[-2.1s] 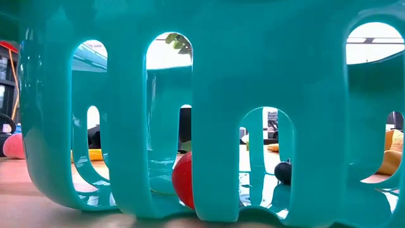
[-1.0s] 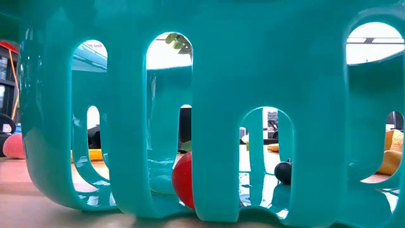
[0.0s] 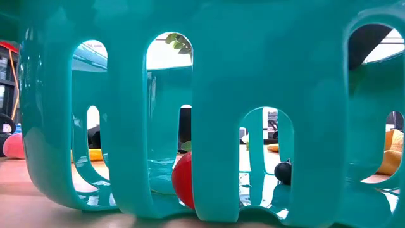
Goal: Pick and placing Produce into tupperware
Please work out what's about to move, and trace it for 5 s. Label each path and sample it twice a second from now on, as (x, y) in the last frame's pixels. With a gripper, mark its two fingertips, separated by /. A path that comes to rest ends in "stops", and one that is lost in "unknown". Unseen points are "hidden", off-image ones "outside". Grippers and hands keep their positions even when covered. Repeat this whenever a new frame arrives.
green bell pepper: (320, 67) (304, 77) (307, 102) (349, 155) (345, 158) stops
dark blueberry: (286, 173) (286, 173) (282, 172) (271, 168) hidden hidden hidden hidden hidden hidden hidden
right gripper: (342, 76)/(288, 60) (329, 81)/(274, 69) (320, 85)/(263, 76) outside outside outside outside outside outside outside outside

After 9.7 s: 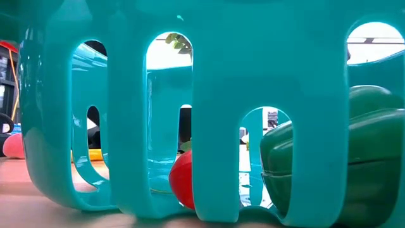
left gripper: (100, 132)/(130, 130) (101, 147)/(130, 146) (103, 151)/(130, 149) (104, 152)/(127, 151) (105, 153)/(124, 152) (105, 153)/(123, 152) (105, 153)/(123, 152) (106, 147)/(124, 146) (113, 121)/(130, 119) (130, 92)/(146, 91) outside

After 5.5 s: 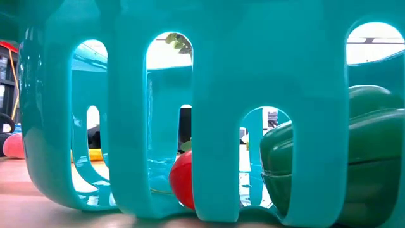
teal plastic basket: (212, 109) (212, 109) (212, 109) (212, 109) (215, 107) (224, 101) (227, 91) (219, 106) (216, 110) stops
green bell pepper: (345, 158) (345, 158) (345, 158) (345, 158) (344, 155) (342, 147) (312, 141) (298, 146) stops
red strawberry: hidden hidden hidden hidden hidden (199, 87) (202, 91) (231, 141) (239, 153) stops
red cherry: (197, 180) (197, 180) (197, 180) (197, 180) (202, 175) (213, 164) (225, 155) (203, 160) (196, 163) (196, 165) (192, 167)
left gripper: outside outside outside outside (201, 74)/(213, 71) (201, 86)/(190, 83) (205, 94)/(188, 91) outside outside outside outside

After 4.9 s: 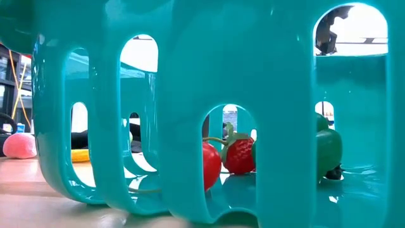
red cherry: (196, 167) (184, 168) stops

